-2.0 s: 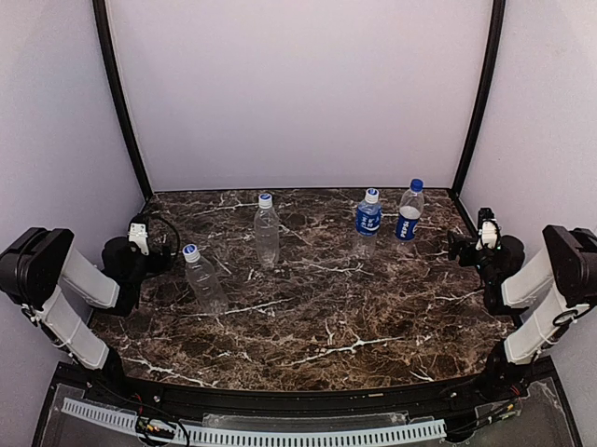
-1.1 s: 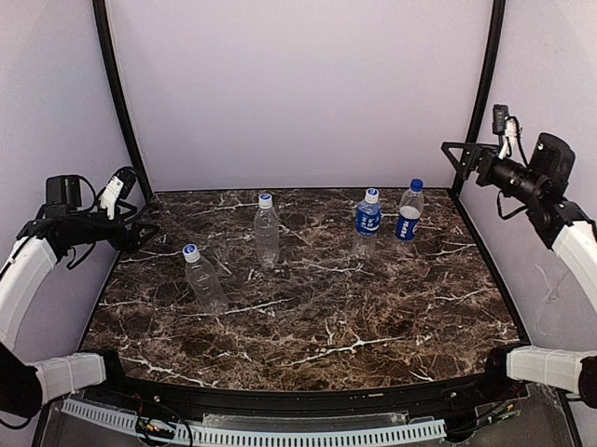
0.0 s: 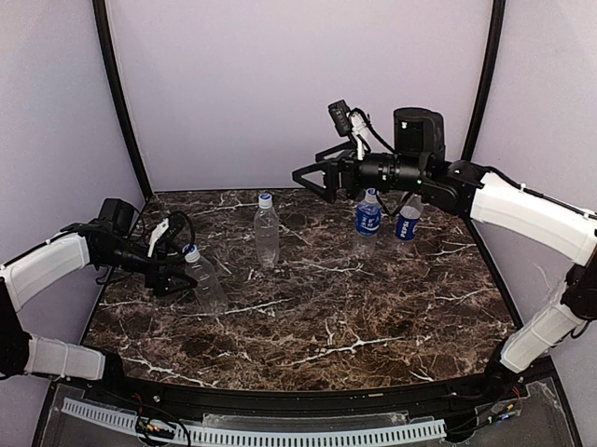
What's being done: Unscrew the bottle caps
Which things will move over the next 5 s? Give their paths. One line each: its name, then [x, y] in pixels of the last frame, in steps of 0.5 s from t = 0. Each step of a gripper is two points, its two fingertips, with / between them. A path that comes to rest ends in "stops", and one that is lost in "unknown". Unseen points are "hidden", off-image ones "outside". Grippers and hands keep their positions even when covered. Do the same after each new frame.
clear plastic bottle: [206, 283] [204, 274] [199, 245] [220, 198] [251, 205] [250, 206] [246, 216] [231, 210] [228, 208] [217, 212] [213, 207]
white and blue bottle cap: [190, 252] [189, 242] [185, 211] [206, 173] [242, 175] [240, 175] [239, 176] [240, 155] [241, 152] [247, 175] [253, 183]
robot's left gripper: [192, 260]/[196, 284] [202, 263]/[204, 279] [199, 248]/[201, 259] [214, 173]/[218, 196] [246, 181]/[252, 201] [243, 181]/[249, 202] [238, 178]/[248, 215] [229, 188]/[244, 224] [234, 196]/[243, 217] [220, 199]/[230, 222] [217, 193]/[226, 216]
robot's right gripper: [294, 176]/[316, 159] [291, 179]/[314, 162] [286, 184]/[308, 166] [267, 175]/[289, 154] [238, 193]/[252, 165] [232, 187]/[241, 169] [234, 182]/[241, 171] [234, 158]/[242, 152] [234, 158]/[249, 150] [242, 151]/[266, 152] [246, 180]/[259, 182]

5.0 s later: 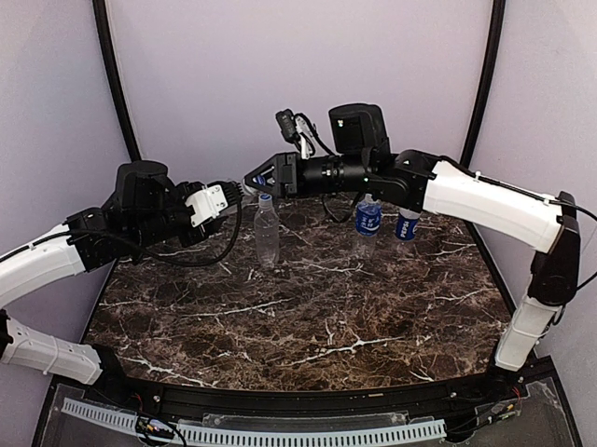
clear plastic bottle: [213, 207] [216, 246] [222, 277] [223, 258] [218, 239] [217, 242] [219, 254] [221, 266] [214, 234] [212, 229] [213, 257]
white and blue bottle cap: [254, 183] [254, 218] [257, 244] [258, 226] [251, 209] [251, 213] [255, 226] [258, 240] [250, 209] [248, 205] [255, 236]
robot's left gripper: [217, 193]/[226, 216] [225, 219]/[231, 242] [233, 282]/[229, 304] [231, 244]/[235, 264] [223, 226]/[230, 243] [223, 225]/[229, 242] [233, 276]/[232, 292] [231, 262]/[233, 277] [218, 216]/[224, 230] [217, 215]/[223, 228] [226, 237]/[230, 251]
robot's right gripper: [246, 181]/[259, 182] [251, 204]/[257, 201] [250, 262]/[247, 233] [236, 203]/[254, 184] [242, 204]/[261, 202] [250, 206]/[258, 205] [256, 261]/[254, 247] [242, 257]/[249, 207] [244, 192]/[264, 187] [247, 201]/[256, 199] [255, 230]/[259, 221]

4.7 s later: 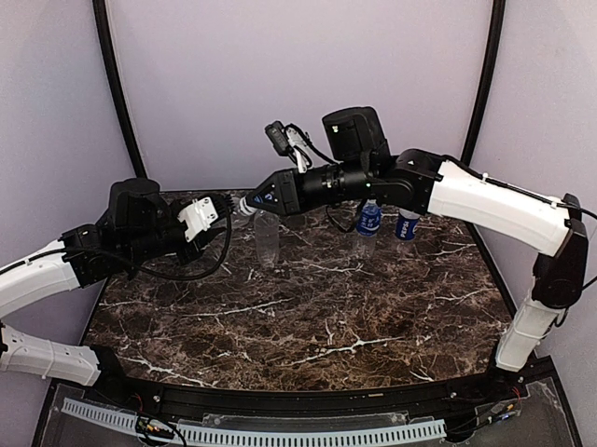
clear plastic bottle: [212, 229] [214, 271] [216, 272] [210, 255] [210, 251] [216, 255] [219, 256] [221, 257] [258, 238] [392, 183] [471, 214]
white and blue bottle cap: [248, 205] [259, 251] [310, 237] [391, 295] [398, 312] stops
robot's left gripper: [217, 215]/[223, 227] [231, 268]/[231, 282] [225, 275]/[226, 289] [215, 245]/[219, 257] [217, 246]/[221, 257] [226, 252]/[228, 263] [229, 252]/[230, 264] [230, 250]/[230, 262] [226, 233]/[229, 276] [219, 235]/[226, 280] [217, 234]/[224, 279]
robot's right gripper: [247, 201]/[256, 200] [260, 261]/[260, 247] [287, 239]/[290, 226] [408, 305]/[418, 304] [390, 302]/[424, 303] [287, 221]/[300, 192] [224, 220]/[228, 195] [223, 217]/[225, 202] [238, 218]/[240, 210] [428, 100]/[436, 101] [472, 193]/[480, 193]

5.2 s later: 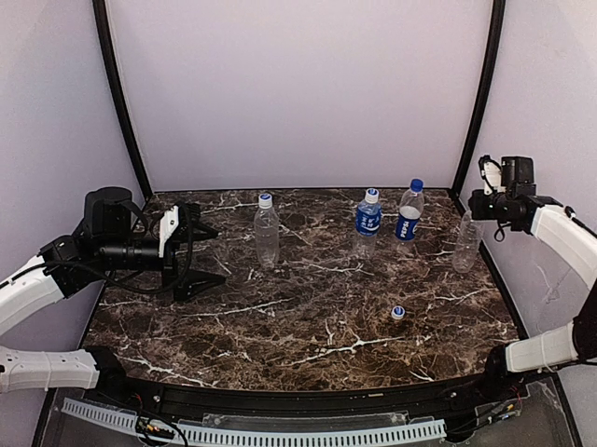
clear plastic bottle: [267, 234] [267, 234] [267, 234] [267, 234] [267, 234] [267, 234] [267, 234] [264, 236] [223, 225] [201, 238] [195, 243]
white and blue bottle cap: [266, 200] [266, 200] [266, 200] [266, 200] [266, 200] [266, 200] [266, 200] [266, 201] [228, 179] [204, 190] [196, 193]
robot's left gripper: [217, 234]/[224, 279] [217, 235]/[224, 280] [217, 234]/[224, 280] [217, 234]/[224, 280] [203, 234]/[219, 266] [178, 246]/[201, 263] [170, 256]/[193, 270] [160, 254]/[183, 265] [177, 238]/[193, 264] [191, 237]/[199, 259] [196, 235]/[203, 258]
robot's right gripper: [471, 202]/[479, 202] [470, 203]/[478, 204] [463, 202]/[482, 204] [459, 202]/[486, 205] [431, 135]/[455, 133] [270, 181]/[289, 166] [255, 201]/[271, 190] [258, 205]/[264, 201] [223, 187]/[230, 181] [188, 205]/[195, 197] [186, 201]/[192, 194]

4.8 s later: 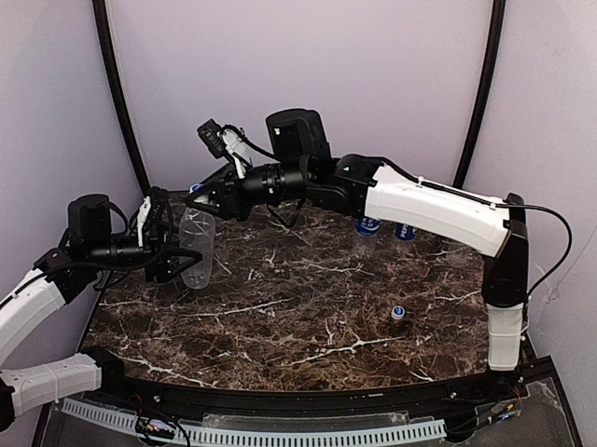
clear plastic bottle: [197, 242] [191, 245] [177, 231] [166, 217] [172, 229] [185, 252] [195, 264] [188, 241] [181, 222] [186, 237] [196, 268]
white and blue bottle cap: [198, 193] [194, 194] [194, 194] [196, 194] [203, 206] [211, 225] [212, 229] [206, 207] [201, 191] [206, 210] [215, 239]
robot's left gripper: [195, 237]/[201, 257] [198, 235]/[202, 252] [182, 224]/[192, 241] [164, 193]/[176, 212] [167, 194]/[178, 213] [195, 241]/[201, 261] [205, 258]/[207, 276] [189, 225]/[198, 240] [184, 218]/[193, 231] [186, 222]/[194, 235] [206, 267]/[207, 282]
robot's right gripper: [187, 202]/[193, 194] [182, 204]/[188, 196] [205, 203]/[221, 190] [195, 194]/[217, 189] [198, 194]/[208, 192] [212, 232]/[215, 222] [215, 248]/[215, 222] [199, 211]/[221, 187] [189, 194]/[214, 185] [199, 202]/[206, 198] [216, 255]/[214, 241]

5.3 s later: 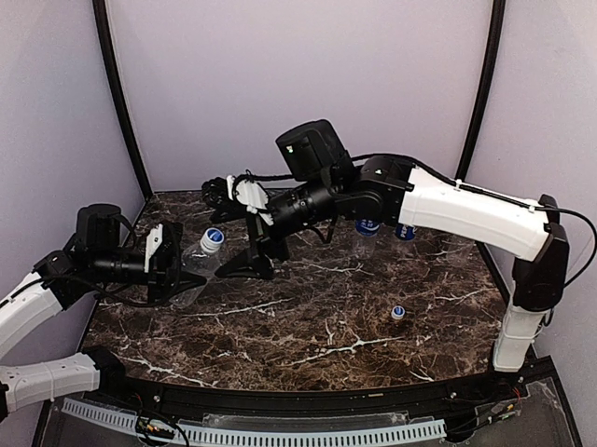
clear plastic bottle: [195, 271] [192, 255] [190, 248] [190, 248] [192, 262] [194, 283] [193, 273] [192, 260] [193, 261] [195, 293] [195, 294]
white and blue bottle cap: [213, 238] [211, 224] [209, 217] [209, 216] [211, 234] [213, 259] [212, 244] [212, 230] [212, 232] [214, 270] [214, 271]
robot's left gripper: [204, 266]/[205, 280] [198, 243]/[203, 256] [197, 242]/[202, 254] [197, 241]/[202, 253] [199, 248]/[203, 260] [204, 286]/[203, 300] [200, 255]/[203, 267] [198, 246]/[202, 257] [201, 260]/[204, 271] [206, 287]/[205, 300] [206, 290]/[205, 302]
robot's right gripper: [217, 275]/[212, 223] [210, 204]/[233, 192] [202, 211]/[219, 203] [204, 217]/[216, 211] [207, 228]/[212, 221] [217, 284]/[212, 262] [203, 245]/[218, 213] [199, 221]/[217, 211] [208, 246]/[211, 237] [214, 282]/[209, 267] [219, 282]/[213, 266]

